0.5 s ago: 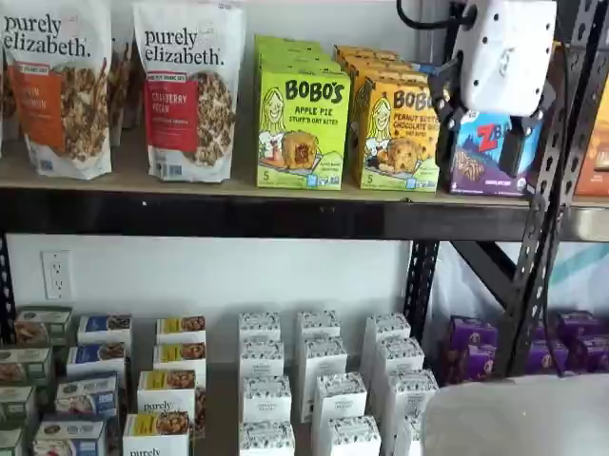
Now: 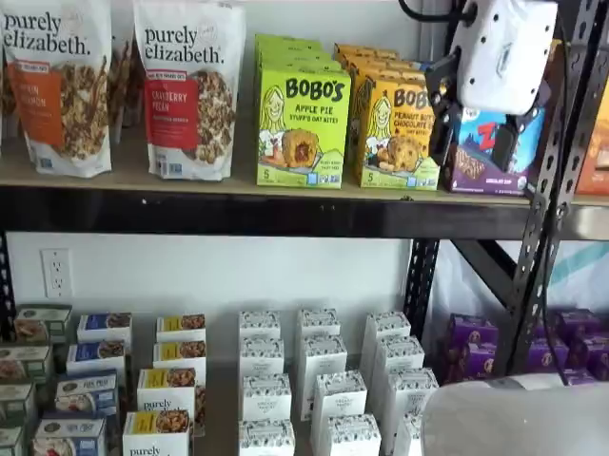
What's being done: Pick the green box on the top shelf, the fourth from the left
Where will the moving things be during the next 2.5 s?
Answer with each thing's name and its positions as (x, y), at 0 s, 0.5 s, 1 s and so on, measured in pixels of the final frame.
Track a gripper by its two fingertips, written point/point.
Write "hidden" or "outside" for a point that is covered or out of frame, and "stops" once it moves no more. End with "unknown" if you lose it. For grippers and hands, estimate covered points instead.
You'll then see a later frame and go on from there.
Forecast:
white robot gripper with black fingers: (435, 160)/(500, 166) (417, 152)/(480, 160) (399, 143)/(461, 152) (379, 129)/(441, 137) (358, 110)/(417, 120) (344, 91)/(401, 100)

